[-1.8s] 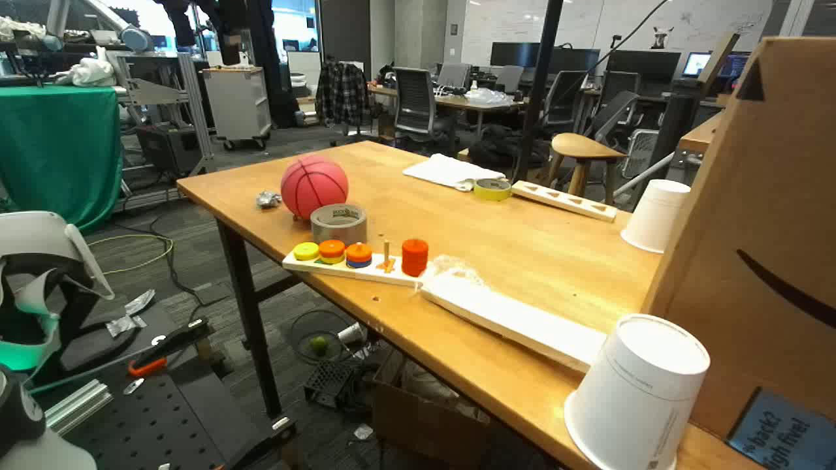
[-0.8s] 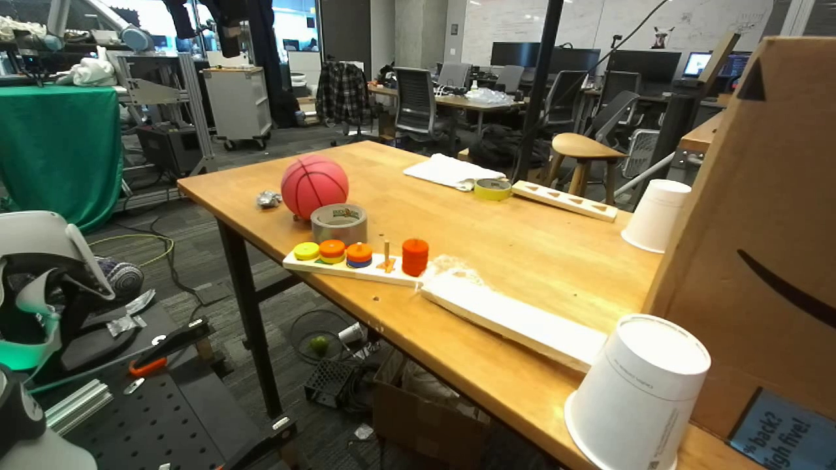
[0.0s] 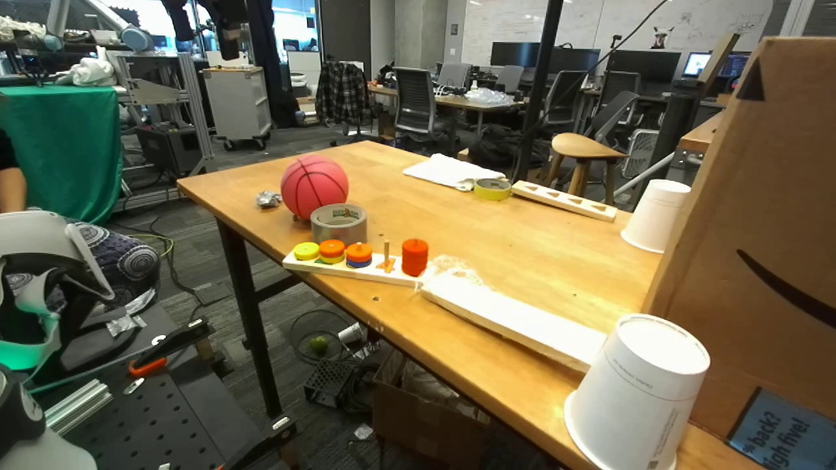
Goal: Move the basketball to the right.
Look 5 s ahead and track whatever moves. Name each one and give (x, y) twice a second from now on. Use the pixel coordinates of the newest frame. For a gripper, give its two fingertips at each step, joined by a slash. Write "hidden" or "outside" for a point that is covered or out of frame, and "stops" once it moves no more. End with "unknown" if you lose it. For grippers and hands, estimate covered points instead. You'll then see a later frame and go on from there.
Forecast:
pink basketball: (315, 188) (315, 188) (315, 188) (315, 188) (315, 188) (316, 188) (324, 189) (360, 189) (409, 190) (467, 192) (535, 196)
gray duct tape roll: (338, 226) (338, 226) (338, 226) (338, 226) (338, 226) (339, 226) (340, 227) (355, 229) (366, 230) stops
gripper: (231, 59)/(189, 42) (199, 69)/(151, 60) (207, 98)/(158, 93) (235, 146)/(187, 140) (235, 184)/(187, 175) (234, 196)/(184, 190) (258, 204)/(207, 201) (329, 178)/(281, 184) (374, 120)/(325, 142) (301, 128)/(254, 143) (276, 128)/(229, 140)

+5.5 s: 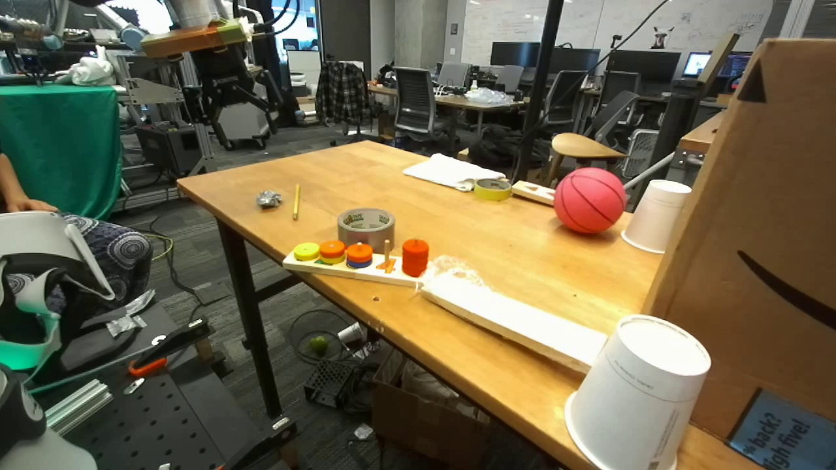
pink basketball: (589, 201) (598, 214) (603, 229) (588, 265) (591, 272) (596, 256) (600, 236) (598, 227) (587, 242) (578, 253) (580, 250)
gripper: (274, 133)/(227, 143) (273, 137)/(226, 146) (283, 128)/(237, 137) (340, 131)/(295, 138) (394, 162)/(348, 166) (439, 180)/(391, 182) (487, 176)/(436, 178) (494, 182)/(443, 183) (502, 209)/(449, 205) (516, 220)/(462, 214) (534, 227)/(475, 221)

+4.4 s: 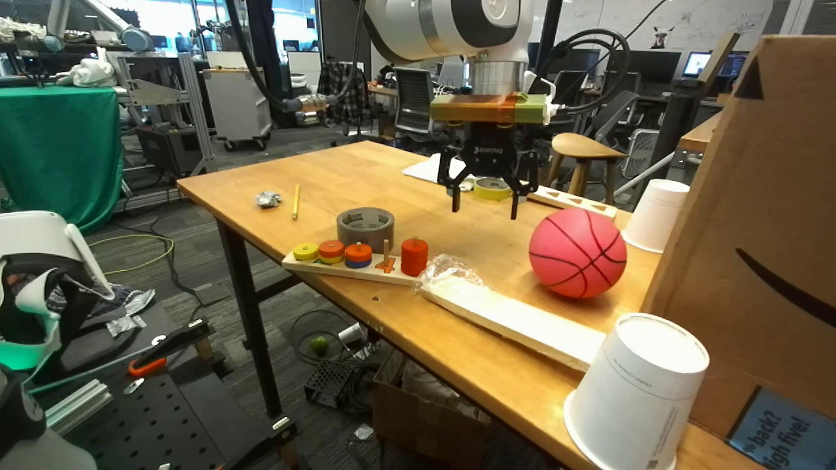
pink basketball: (577, 253) (579, 250) (592, 252) (600, 248) (598, 235) stops
gripper: (513, 219)/(458, 213) (532, 226)/(473, 219) (550, 224)/(488, 221) (583, 219)/(514, 225) (585, 212)/(516, 220) (492, 161)/(441, 167) (455, 179)/(409, 182) (465, 218)/(418, 217) (494, 226)/(443, 221) (509, 216)/(456, 207) (521, 209)/(466, 200)

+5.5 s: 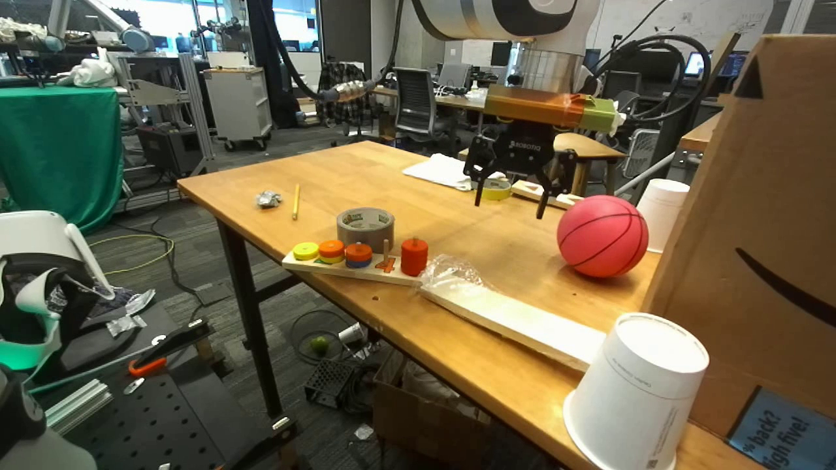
gripper: (537, 219)/(480, 208) (551, 229)/(492, 217) (574, 215)/(512, 211) (580, 215)/(518, 215) (572, 211)/(512, 212) (570, 198)/(512, 207) (551, 206)/(496, 214) (548, 218)/(492, 227) (530, 209)/(477, 221) (512, 196)/(462, 210) (536, 208)/(482, 221)

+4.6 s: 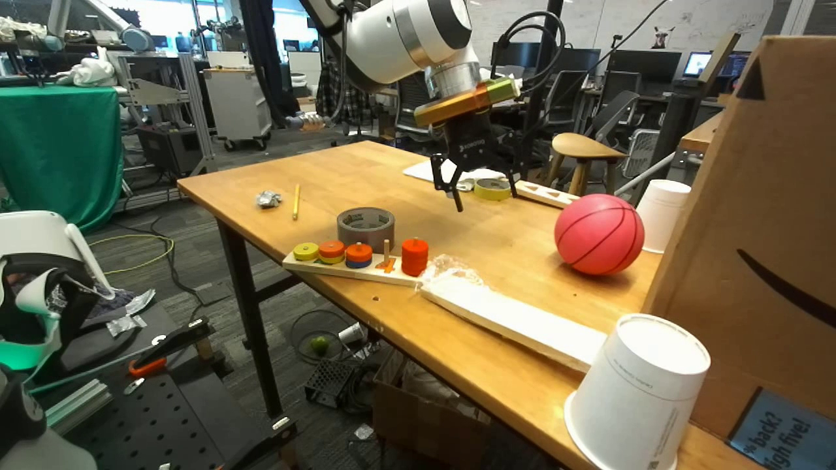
pink basketball: (600, 235) (600, 235) (600, 235) (600, 235) (600, 235) (600, 235) (600, 235) (600, 235) (600, 235) (607, 238) (617, 237)
gripper: (514, 197)/(463, 211) (542, 211)/(487, 223) (558, 219)/(499, 227) (568, 211)/(507, 219) (539, 192)/(484, 204) (506, 188)/(458, 200) (552, 158)/(505, 178) (553, 149)/(510, 170) (537, 180)/(503, 200) (586, 201)/(563, 225) (651, 197)/(622, 222)

